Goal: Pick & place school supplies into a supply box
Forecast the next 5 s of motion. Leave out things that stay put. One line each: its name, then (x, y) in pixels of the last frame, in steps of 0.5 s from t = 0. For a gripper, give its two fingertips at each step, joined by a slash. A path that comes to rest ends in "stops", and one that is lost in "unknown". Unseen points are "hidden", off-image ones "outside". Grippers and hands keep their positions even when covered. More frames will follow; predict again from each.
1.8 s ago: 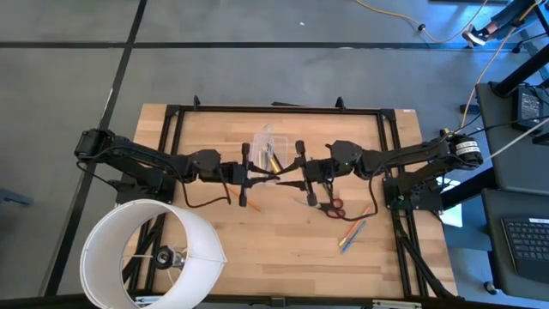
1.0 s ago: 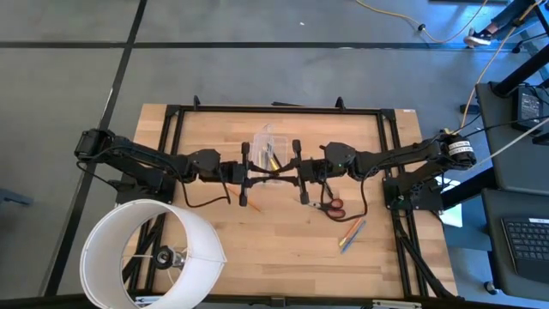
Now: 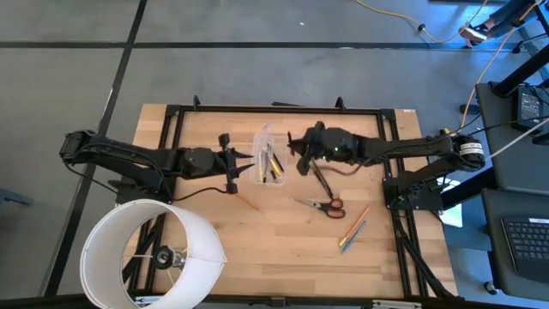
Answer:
black pen: (291, 143) (290, 146) (283, 154) (281, 158) (282, 162) (282, 162) (282, 163) (282, 163) (280, 166) stops
robot's left gripper: (253, 157)/(254, 163) (248, 161)/(248, 167) (245, 163)/(246, 168) (240, 172)/(241, 177) (239, 180)/(240, 185) (238, 189)/(238, 194) stops
robot's right gripper: (288, 144)/(289, 142) (287, 146)/(288, 145) (279, 153)/(280, 152) (279, 158)/(280, 157) (279, 162)/(280, 161) (279, 162)/(281, 161) (279, 163)/(281, 161) (279, 163)/(281, 161) (279, 164)/(281, 161) (278, 162)/(280, 158) (282, 161)/(284, 156)

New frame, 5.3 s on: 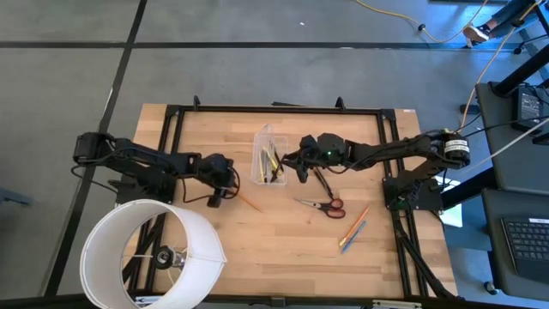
orange pencil: (245, 200) (245, 200) (245, 200) (245, 200) (247, 200) (252, 195) (254, 192) (255, 192) (260, 194) (268, 195) (281, 197)
robot's left gripper: (238, 189)/(237, 195) (235, 186)/(233, 192) (232, 185)/(230, 190) (232, 185)/(230, 190) (233, 187)/(232, 192) (236, 190)/(235, 193) (237, 190)/(237, 191) (238, 191)/(238, 191) (240, 197)/(240, 197) (253, 193)/(253, 194) (266, 196)/(266, 196)
robot's right gripper: (283, 162)/(285, 157) (283, 162)/(285, 157) (283, 162)/(285, 158) (283, 162)/(285, 157) (283, 162)/(285, 158) (283, 162)/(285, 158) (283, 163)/(285, 158) (281, 166)/(282, 161) (281, 174)/(281, 167) (285, 181)/(286, 173) (287, 192)/(288, 185)

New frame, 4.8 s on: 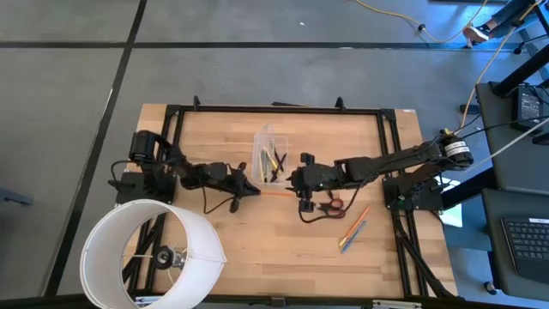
orange pencil: (275, 194) (289, 202) (296, 204) (296, 204) (296, 204) (296, 204) (301, 196) (306, 188) hidden (281, 156) (278, 158)
robot's left gripper: (261, 193)/(261, 193) (274, 200)/(274, 200) (281, 202)/(281, 203) (281, 200)/(281, 200) (281, 201)/(281, 202) (281, 202)/(281, 202) (280, 202)/(279, 205) (264, 198)/(263, 203) (255, 189)/(255, 194) stops
robot's right gripper: (286, 188)/(287, 180) (289, 198)/(289, 190) (294, 204)/(294, 197) (295, 207)/(294, 200) (293, 208)/(293, 201) (293, 207)/(293, 202) (295, 206)/(295, 205) (306, 192)/(307, 191) (294, 165)/(295, 164) (282, 159)/(283, 158) (278, 156)/(279, 156)

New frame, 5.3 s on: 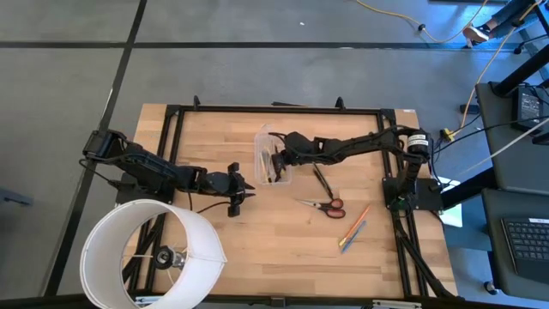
dark ballpoint pen: (323, 185) (323, 185) (323, 185) (323, 185) (323, 185) (323, 185) (323, 185) (323, 185) (323, 185) (325, 183) (311, 176)
robot's right gripper: (277, 156)/(277, 156) (288, 169)/(288, 168) (315, 171)/(316, 169) (317, 179)/(320, 174) (315, 180)/(319, 175) (318, 182)/(322, 177) (318, 183)/(322, 178) (318, 183)/(322, 178) (320, 184)/(323, 180) (319, 181)/(321, 179) (301, 169)/(303, 168)

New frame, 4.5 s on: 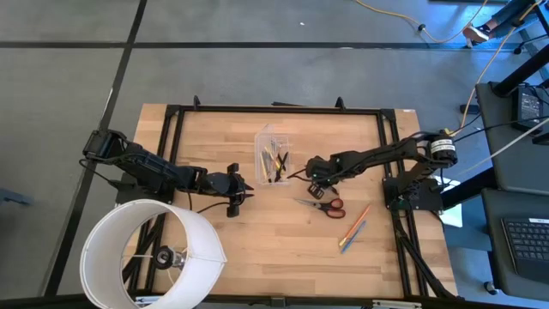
dark ballpoint pen: (325, 183) (311, 176) (296, 170) (284, 165) (279, 165) (279, 166) (280, 166) stops
robot's right gripper: (319, 181)/(321, 179) (301, 169)/(303, 168) (287, 158)/(288, 157) (274, 160)/(275, 159) (272, 159)/(274, 158) (272, 159)/(274, 158) (274, 162)/(278, 158) (292, 163)/(296, 157) (332, 183)/(336, 176) (337, 223)/(333, 215) (344, 240)/(340, 232)

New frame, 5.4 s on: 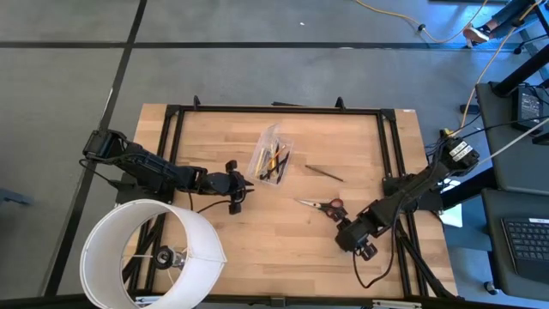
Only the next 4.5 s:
orange mechanical pencil: hidden (355, 225) (355, 225) (355, 225) (354, 225) (353, 224) hidden hidden (301, 167) (296, 151)
robot's left gripper: (254, 185)/(254, 189) (254, 184)/(254, 188) (254, 184)/(254, 188) (254, 184)/(254, 188) (254, 184)/(254, 188) (253, 184)/(254, 188) (253, 184)/(254, 188) (238, 183)/(239, 187) (238, 157)/(239, 161) (252, 164)/(254, 168)
robot's right gripper: (345, 244)/(340, 237) (348, 241)/(343, 235) (346, 243)/(341, 236) (345, 241)/(342, 238) (342, 239)/(341, 238) (329, 234)/(329, 232) (307, 200)/(307, 199) (296, 173)/(297, 172) (290, 141)/(291, 141) (297, 122)/(297, 122)

